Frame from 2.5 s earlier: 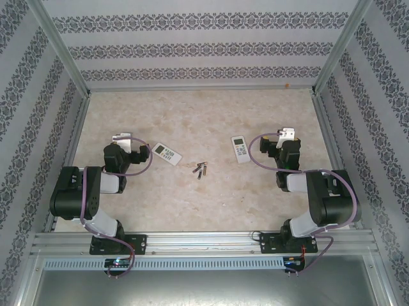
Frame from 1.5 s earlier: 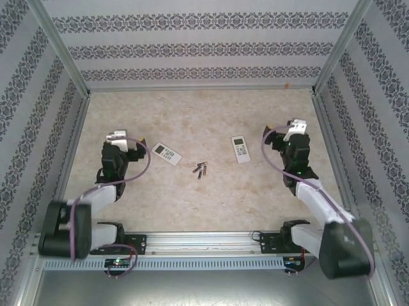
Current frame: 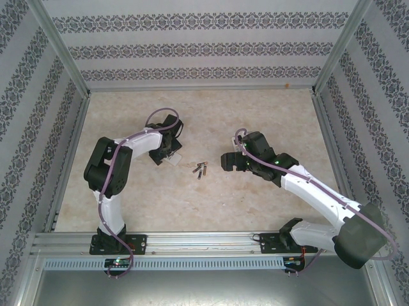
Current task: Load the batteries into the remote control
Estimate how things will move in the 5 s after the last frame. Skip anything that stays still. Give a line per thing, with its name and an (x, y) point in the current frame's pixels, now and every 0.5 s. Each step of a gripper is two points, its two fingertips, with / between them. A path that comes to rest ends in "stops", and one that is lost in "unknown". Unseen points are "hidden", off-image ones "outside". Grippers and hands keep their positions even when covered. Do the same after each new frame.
white remote control: (167, 154) (171, 142) (190, 102) (199, 94) (198, 108) (198, 125) (202, 113) (203, 111) (203, 110) (193, 112) (180, 110)
white battery cover: hidden hidden (198, 108) (202, 110) (201, 115) hidden (210, 125) (213, 123) (214, 122) (215, 128) hidden
robot's left gripper: (160, 159)/(173, 149) (163, 152)/(172, 146) (192, 96)/(195, 92) (199, 92)/(200, 89) (188, 107)/(196, 98) (195, 117)/(196, 115) (196, 103)/(197, 102) (194, 100)/(195, 99) (194, 100)/(194, 99) (173, 96)/(173, 94) (172, 105)/(173, 104)
robot's right gripper: (225, 160)/(247, 158) (223, 147)/(244, 147) (200, 114)/(210, 120) (196, 100)/(196, 102) (192, 126)/(199, 122) (193, 138)/(207, 129) (214, 120)/(221, 127) (208, 118)/(209, 120) (211, 119)/(211, 121) (232, 131)/(232, 133) (247, 161)/(248, 162)

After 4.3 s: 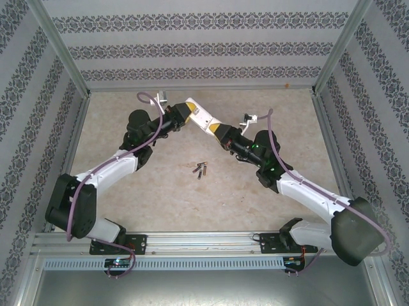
white remote control: (202, 115) (179, 106) (183, 116) (185, 120) (192, 124) (194, 125) (195, 130) (195, 162) (192, 200) stops
white battery cover: (215, 128) hidden hidden (256, 182) (256, 182) (256, 182) (256, 182) hidden hidden hidden (256, 182)
robot's left gripper: (193, 106)/(193, 105) (171, 99)/(172, 98) (176, 109)/(177, 107) (178, 113)/(180, 112) (190, 119)/(191, 118) (190, 119)/(191, 118) (187, 119)/(191, 117) (138, 131)/(160, 129) (148, 149)/(169, 148) (150, 153)/(171, 151) (163, 169)/(180, 167)
robot's right gripper: (213, 127)/(214, 128) (243, 147)/(244, 148) (248, 177)/(252, 181) (239, 145)/(255, 147) (188, 134)/(200, 120) (185, 136)/(195, 120) (190, 132)/(195, 124) (193, 178)/(194, 168) (192, 205)/(192, 196) (187, 173)/(194, 162) (207, 168)/(213, 169)

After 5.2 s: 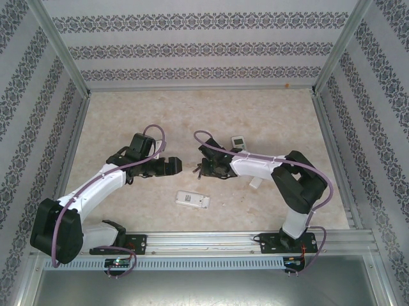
robot's left gripper: (163, 170)/(181, 168) (163, 170)/(181, 168) (162, 171)/(181, 168) (162, 172)/(181, 169) (163, 183)/(180, 180) (171, 197)/(182, 194) (172, 201)/(180, 199) (170, 198)/(184, 196) (160, 180)/(179, 179) (159, 180)/(178, 179) (159, 185)/(179, 183)
robot's right gripper: (205, 170)/(211, 170) (207, 172)/(208, 172) (206, 191)/(207, 191) (201, 202)/(203, 203) (202, 202)/(206, 203) (202, 202)/(205, 203) (202, 201)/(204, 201) (202, 192)/(208, 193) (202, 167)/(211, 167) (202, 174)/(205, 175) (208, 180)/(209, 180)

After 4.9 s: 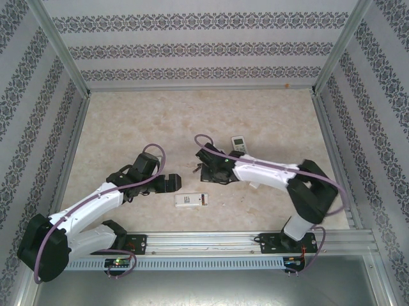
robot's left gripper: (159, 184)/(179, 183) (160, 184)/(180, 183) (161, 185)/(181, 183) (162, 184)/(181, 183) (162, 184)/(181, 183) (161, 186)/(181, 184) (165, 191)/(181, 189) (171, 203)/(184, 200) (172, 203)/(183, 201) (177, 203)/(184, 201) (177, 203)/(185, 200)
robot's right gripper: (209, 176)/(209, 176) (206, 197)/(206, 197) (206, 197)/(207, 197) (206, 192)/(207, 192) (203, 195)/(206, 195) (203, 196)/(208, 196) (205, 190)/(210, 190) (203, 189)/(207, 190) (203, 193)/(206, 193) (206, 197)/(208, 197) (205, 197)/(208, 197)

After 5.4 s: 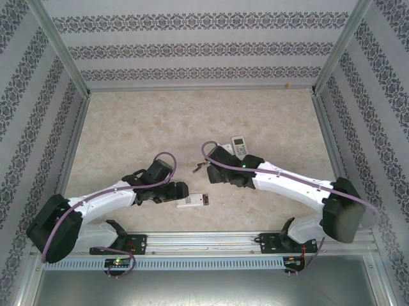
white battery cover: hidden hidden (256, 182) (256, 184) hidden hidden hidden hidden hidden hidden (205, 200)
robot's left gripper: (171, 197)/(186, 194) (165, 180)/(184, 180) (165, 178)/(184, 180) (164, 178)/(183, 180) (162, 177)/(181, 178) (156, 176)/(175, 175) (156, 178)/(175, 175) (156, 181)/(175, 178) (161, 188)/(177, 186) (166, 199)/(180, 195) (167, 199)/(180, 195)
robot's right gripper: (213, 173)/(230, 169) (246, 179)/(260, 162) (247, 186)/(259, 169) (251, 189)/(257, 179) (240, 185)/(243, 175) (209, 199)/(209, 189) (202, 204)/(202, 193) (199, 206)/(200, 191) (201, 182)/(211, 176) (201, 194)/(212, 192) (201, 199)/(211, 197)

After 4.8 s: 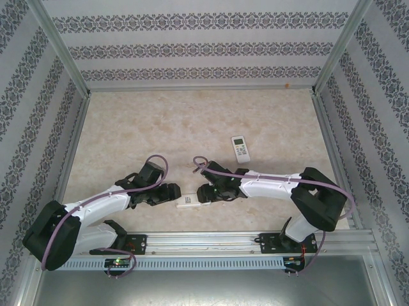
white remote control: (192, 200) (192, 200) (192, 200) (192, 200) (192, 200) (193, 200) (193, 200) (189, 194) (177, 182) (169, 172) hidden
white battery cover: (205, 200) hidden hidden hidden hidden hidden hidden hidden hidden (175, 183) hidden
robot's left gripper: (167, 199)/(180, 195) (167, 199)/(179, 195) (168, 199)/(178, 195) (168, 200)/(175, 197) (169, 200)/(175, 197) (168, 200)/(177, 196) (164, 182)/(177, 176) (162, 186)/(173, 177) (173, 185)/(175, 183) (151, 139)/(153, 139) (153, 128)/(154, 129)
robot's right gripper: (201, 197)/(212, 195) (202, 200)/(213, 199) (203, 201)/(211, 200) (205, 204)/(212, 204) (203, 204)/(209, 204) (198, 197)/(213, 194) (198, 208)/(205, 188) (191, 202)/(196, 193) (177, 194)/(183, 188) (200, 157)/(216, 154) (209, 164)/(227, 163)

